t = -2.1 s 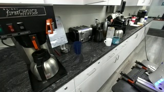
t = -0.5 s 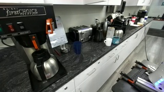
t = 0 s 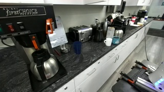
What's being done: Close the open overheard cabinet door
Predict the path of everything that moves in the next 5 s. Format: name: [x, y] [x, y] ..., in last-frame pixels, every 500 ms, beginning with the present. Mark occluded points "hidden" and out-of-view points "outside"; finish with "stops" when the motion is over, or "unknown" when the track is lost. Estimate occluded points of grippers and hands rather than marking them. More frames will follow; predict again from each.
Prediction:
white cabinet door: [94, 1] [93, 1] [88, 1] [82, 1] [77, 2] [74, 2] [71, 2] [68, 2] [67, 2] stops

